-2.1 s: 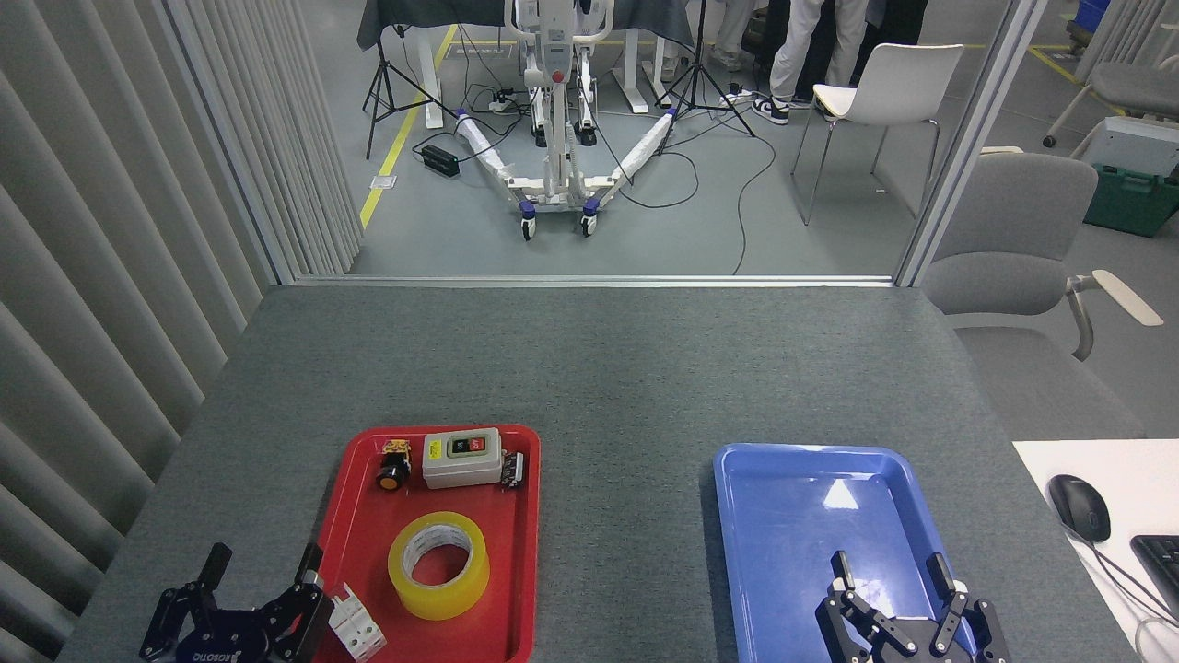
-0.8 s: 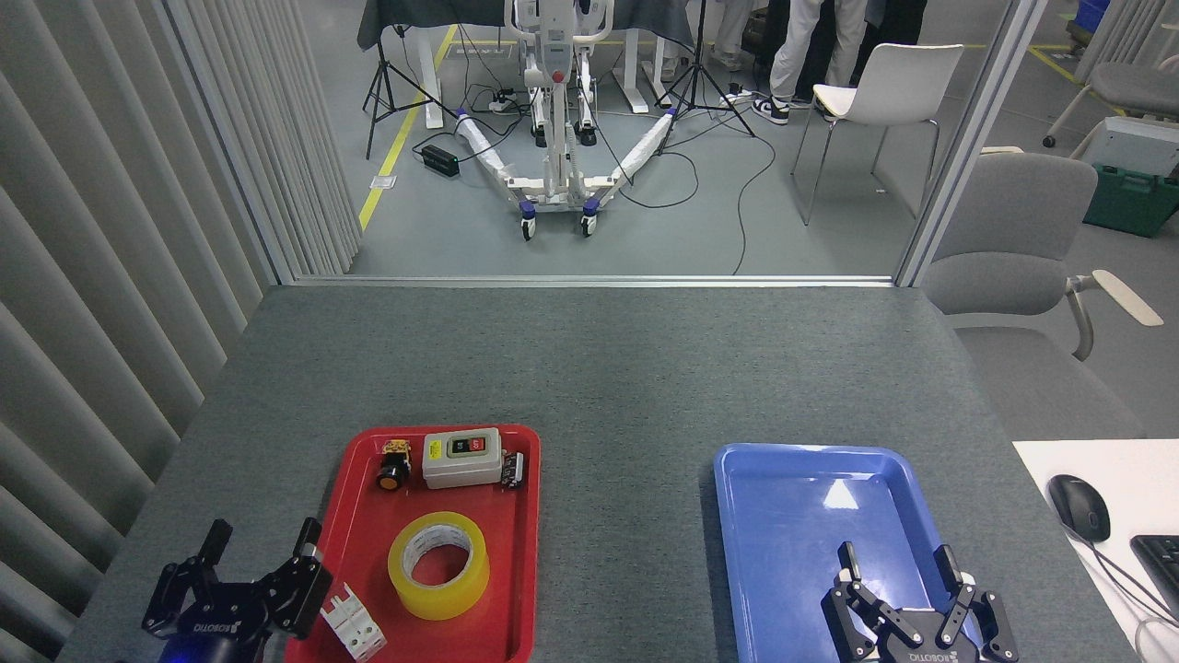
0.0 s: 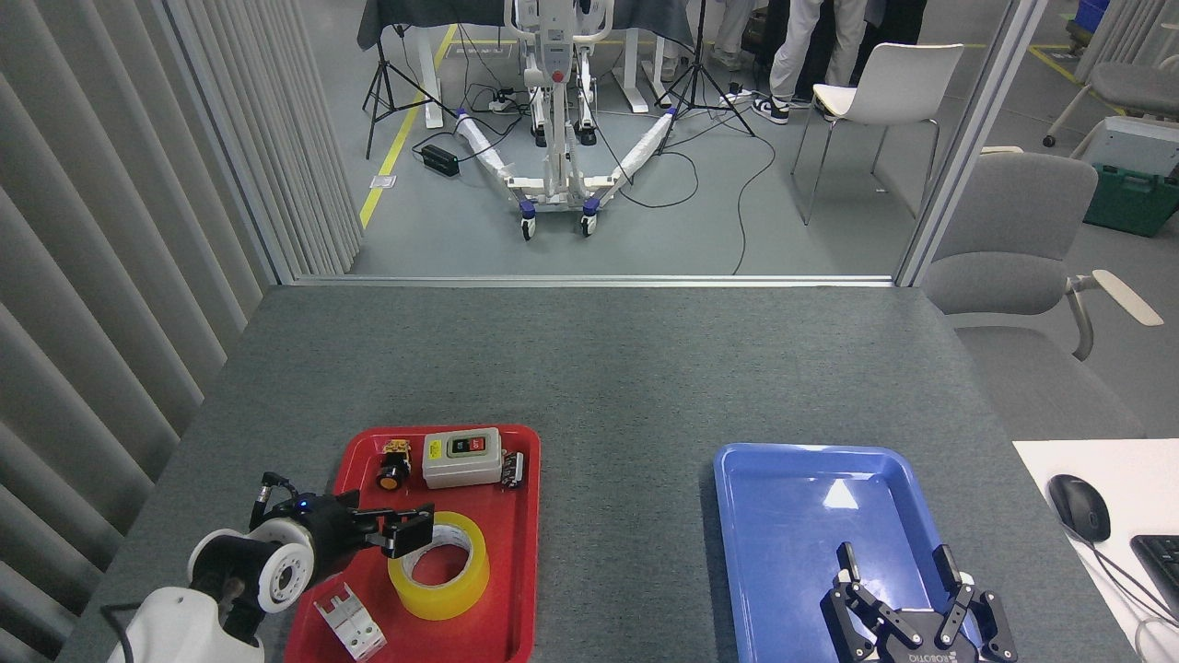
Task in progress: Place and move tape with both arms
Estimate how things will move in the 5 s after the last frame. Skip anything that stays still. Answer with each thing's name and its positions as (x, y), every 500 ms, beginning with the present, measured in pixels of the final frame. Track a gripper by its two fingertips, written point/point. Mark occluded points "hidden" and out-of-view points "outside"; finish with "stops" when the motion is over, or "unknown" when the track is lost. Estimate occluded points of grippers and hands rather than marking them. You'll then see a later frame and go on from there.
yellow tape roll: (438, 564) (438, 564) (438, 564) (438, 564) (454, 567) (533, 566) (626, 574) (669, 587) (678, 588) (684, 594) (694, 604)
robot's left gripper: (364, 495)/(431, 509) (354, 512)/(418, 535) (349, 531)/(413, 555) (373, 541)/(429, 563) (425, 562)/(425, 562) (516, 499)/(516, 499) (638, 562)/(638, 562) (670, 561)/(670, 561) (670, 562)/(670, 562) (681, 575)/(681, 575) (688, 582)/(688, 582)
robot's right gripper: (932, 547)/(843, 547) (928, 547)/(840, 548) (934, 549)/(845, 547) (929, 551)/(841, 548) (928, 551)/(839, 549) (927, 552)/(839, 549) (919, 552)/(832, 551) (886, 565)/(804, 583) (852, 589)/(789, 645) (834, 595)/(773, 657) (804, 626)/outside

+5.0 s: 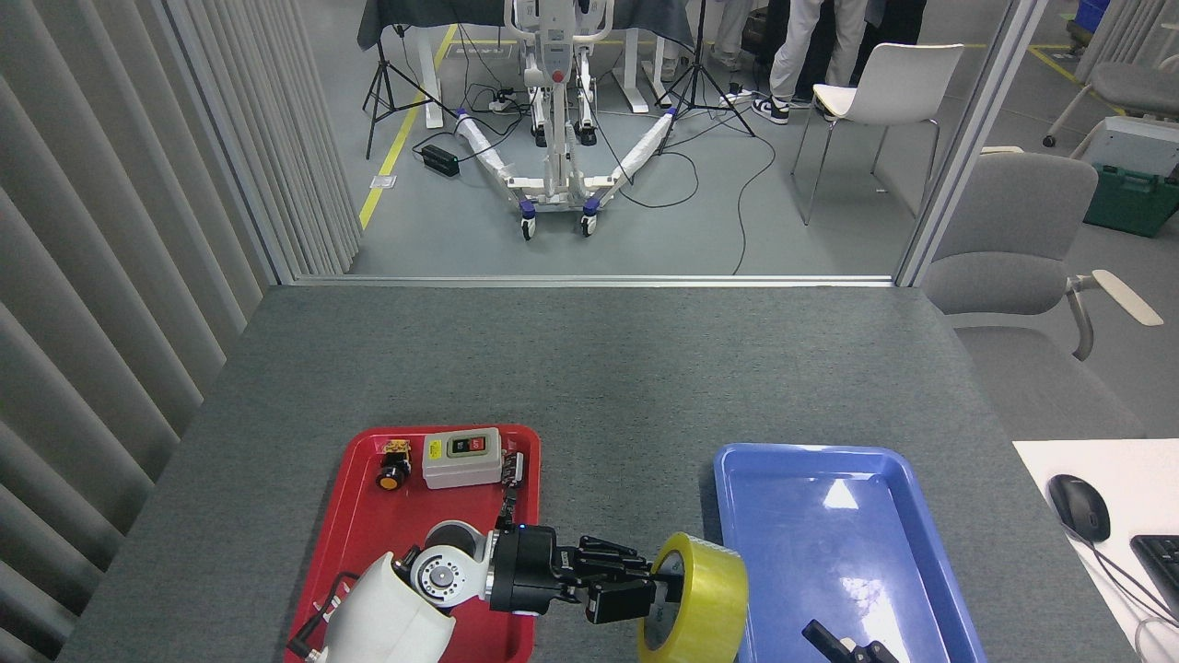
yellow tape roll: (695, 604) (691, 604) (700, 624) (703, 638) (705, 639) (704, 635) (724, 631) (781, 624) (812, 615) (877, 576) (903, 535)
robot's left gripper: (688, 582)/(688, 582) (685, 582)/(685, 582) (693, 604)/(693, 604) (695, 622)/(695, 622) (695, 620)/(696, 623) (695, 619)/(697, 621) (698, 624)/(698, 624) (671, 591)/(690, 632) (518, 496)/(537, 517) (283, 508)/(337, 518) (312, 524)/(395, 528)
robot's right gripper: (805, 625)/outside (750, 646)/outside (734, 637)/outside (716, 643)/outside (718, 661)/outside outside outside outside (795, 653)/(795, 653) (841, 610)/(841, 610) (895, 535)/(895, 535)

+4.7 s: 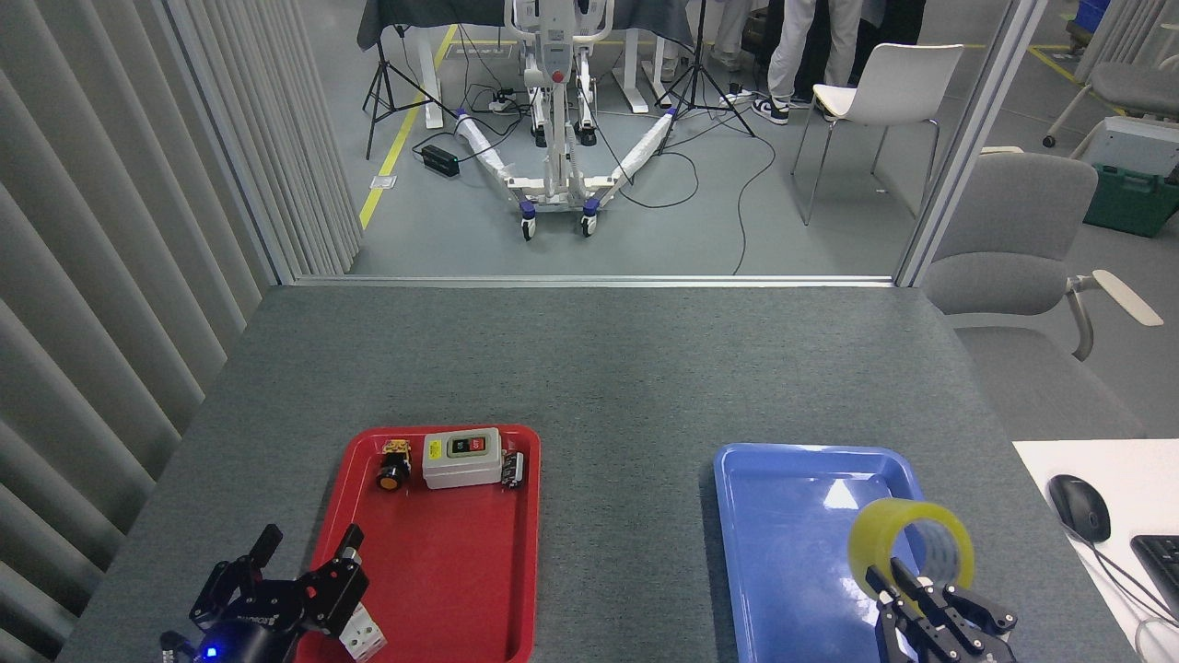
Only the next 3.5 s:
yellow tape roll: (910, 552) (897, 521) (862, 549) (866, 561) (862, 572) stops
robot's left gripper: (286, 524)/(359, 525) (303, 520)/(385, 522) (303, 496)/(384, 510) (274, 474)/(356, 483) (259, 475)/(340, 479) (277, 473)/(355, 480) (284, 457)/(361, 464) (285, 472)/(361, 478)
robot's right gripper: (878, 567)/(878, 567) (864, 521)/(864, 521) (827, 548)/(827, 548) (854, 556)/(827, 557) (871, 555)/(814, 556) (901, 491)/(826, 494) (923, 510)/(842, 508) (923, 519)/(842, 515)

